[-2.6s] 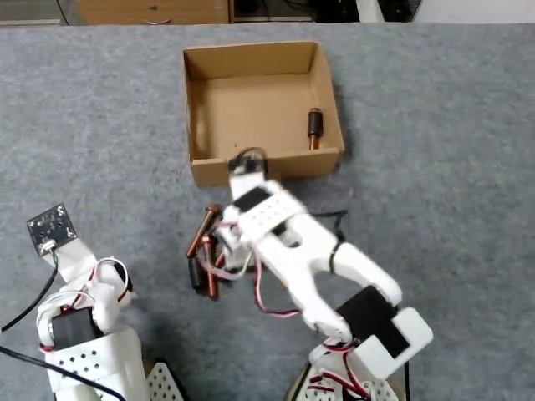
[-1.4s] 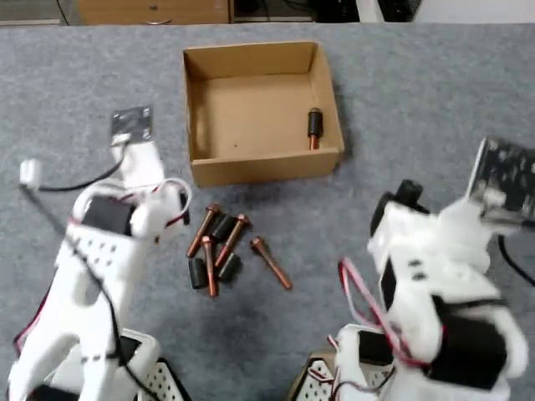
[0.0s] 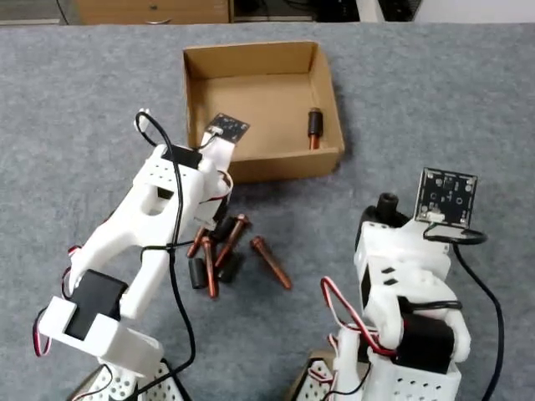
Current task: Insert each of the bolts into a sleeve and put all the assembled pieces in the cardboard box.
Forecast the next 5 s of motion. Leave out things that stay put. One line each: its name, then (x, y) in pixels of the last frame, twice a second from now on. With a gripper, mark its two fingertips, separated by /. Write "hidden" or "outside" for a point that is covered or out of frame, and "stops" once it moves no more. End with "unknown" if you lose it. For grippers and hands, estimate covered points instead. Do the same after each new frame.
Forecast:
copper bolt: (203, 230) (203, 230) (203, 229) (200, 220) (185, 184) (166, 158) (153, 179) (178, 200) (193, 210) stops
black sleeve: (386, 208) (386, 208) (384, 208) (374, 206) (359, 206) (310, 207) (285, 224) (256, 243) (230, 254) (220, 253) (219, 254)
left gripper: (197, 221)/(219, 230) (197, 223)/(217, 231) (198, 223)/(212, 228) (196, 211)/(207, 214) (180, 171)/(192, 173) (159, 142)/(171, 142) (144, 168)/(159, 165) (169, 185)/(186, 185) (182, 193)/(200, 194) stops
right gripper: (374, 211)/(398, 216) (374, 211)/(398, 216) (371, 210)/(396, 215) (361, 210)/(386, 213) (346, 209)/(371, 211) (298, 212)/(322, 208) (274, 230)/(296, 225) (246, 250)/(265, 241) (221, 260)/(239, 249) (211, 259)/(229, 247) (210, 258)/(228, 245)

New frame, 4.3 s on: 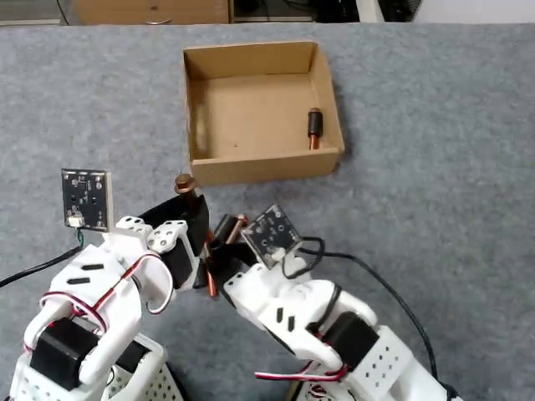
copper bolt: (195, 212) (195, 212) (195, 212) (194, 214) (192, 224) (190, 233) (194, 240) (210, 241) (252, 214) (278, 171) (290, 123)
black sleeve: (220, 253) (220, 253) (219, 254) (217, 254) (210, 254) (202, 255) (201, 251) (210, 240) (251, 207) (277, 163) (288, 115)
left gripper: (183, 195)/(201, 196) (183, 195)/(201, 197) (183, 195)/(201, 197) (183, 197)/(201, 199) (180, 207)/(199, 208) (178, 217)/(196, 218) (179, 224)/(205, 226) (186, 225)/(230, 232) (173, 223)/(220, 225) (168, 232)/(209, 232) (173, 249)/(203, 251)
right gripper: (211, 260)/(229, 247) (211, 259)/(228, 246) (210, 257)/(227, 244) (208, 257)/(225, 242) (203, 258)/(218, 242) (197, 260)/(211, 242) (197, 257)/(211, 239) (205, 248)/(220, 231) (242, 210)/(261, 199) (266, 165)/(287, 158) (278, 120)/(298, 115)

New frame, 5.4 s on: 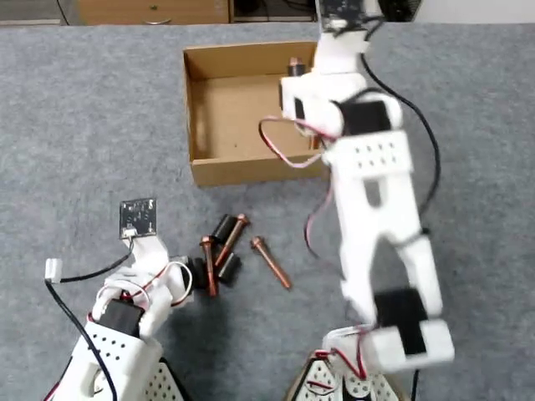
copper bolt: (298, 84) hidden hidden (287, 144) (282, 146) (282, 146) (282, 146) (282, 146) (282, 146) (282, 146) hidden
black sleeve: (298, 77) hidden hidden (285, 142) (280, 145) (280, 145) (280, 145) (280, 145) (280, 145) hidden hidden
left gripper: (177, 262)/(199, 266) (177, 262)/(199, 266) (177, 262)/(199, 266) (177, 262)/(199, 266) (177, 262)/(199, 266) (168, 267)/(190, 268) (145, 279)/(166, 273) (126, 288)/(144, 277) (120, 292)/(137, 278) (116, 294)/(133, 281) (106, 302)/(121, 287)
right gripper: (287, 84)/(308, 81) (294, 103)/(314, 102) (301, 122)/(320, 122) (297, 122)/(326, 122) (309, 99)/(341, 99) (305, 130)/(339, 127) (274, 204)/(309, 198) (258, 227)/(282, 210) (239, 236)/(245, 198) (220, 245)/(225, 209) (214, 244)/(224, 209)

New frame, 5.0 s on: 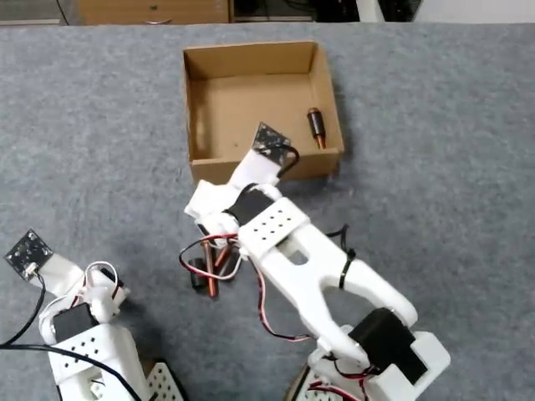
right gripper: (214, 244)/(224, 209) (213, 247)/(226, 214) (215, 240)/(230, 212) (217, 238)/(232, 211) (218, 238)/(234, 211) (223, 236)/(240, 213) (222, 234)/(241, 214) (219, 231)/(239, 215) (214, 228)/(237, 220) (212, 227)/(236, 223) (211, 228)/(236, 225)

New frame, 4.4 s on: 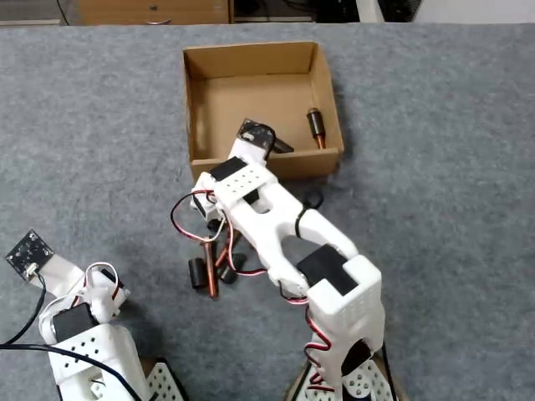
black sleeve: (224, 227) (224, 227) (223, 227) (221, 229) (210, 219) (210, 181) (227, 150) hidden (362, 153) (374, 206) (365, 224)
left gripper: (106, 302)/(121, 287) (106, 302)/(121, 287) (106, 302)/(121, 287) (106, 302)/(121, 287) (106, 302)/(121, 287) (106, 301)/(122, 287) (110, 300)/(125, 286) (119, 290)/(137, 278) (137, 270)/(159, 264) (163, 256)/(186, 256) (186, 236)/(208, 240)
right gripper: (212, 227)/(237, 222) (212, 228)/(236, 224) (213, 227)/(232, 229) (211, 228)/(230, 232) (202, 216)/(220, 222) (202, 177)/(220, 181) (253, 122)/(274, 122) (321, 104)/(346, 102) (349, 150)/(375, 146) (360, 200)/(387, 197) (352, 218)/(377, 215)

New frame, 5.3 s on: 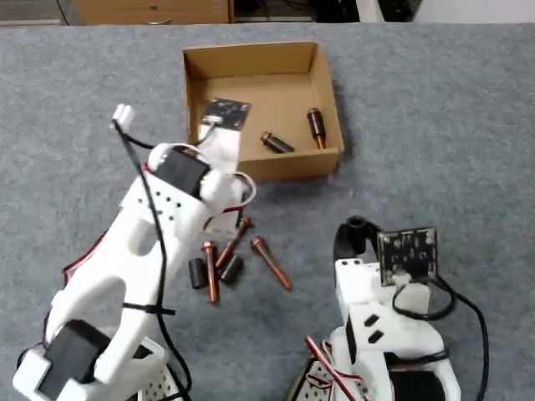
black sleeve: (357, 234) (355, 236) (354, 236) (354, 236) (354, 236) (354, 237) (354, 237) (354, 237) (354, 237) (354, 233) (323, 226)
copper bolt: (233, 241) (233, 241) (233, 241) (233, 241) (233, 241) (232, 240) (231, 239) (229, 227) (230, 191) (220, 163) (180, 179)
copper bolt: (211, 272) (211, 272) (211, 272) (211, 272) (211, 272) (211, 272) (210, 272) (203, 274) (195, 276) stops
black sleeve: (197, 273) (197, 273) (197, 273) (197, 273) (197, 273) (197, 273) (197, 273) (188, 275) (178, 277) stops
left gripper: (216, 217)/(238, 222) (227, 219)/(248, 228) (232, 221)/(252, 231) (227, 224)/(248, 233) (228, 230)/(246, 239) (230, 230)/(246, 238) (230, 229)/(243, 236) (229, 215)/(240, 221) (228, 176)/(241, 179) (212, 146)/(227, 146) (166, 161)/(184, 159)
right gripper: (344, 227)/(369, 225) (343, 229)/(367, 226) (342, 230)/(366, 227) (342, 230)/(366, 227) (342, 230)/(366, 227) (341, 231)/(365, 228) (341, 231)/(365, 228) (341, 231)/(365, 228) (341, 231)/(365, 228) (342, 226)/(366, 223) (310, 222)/(333, 216)

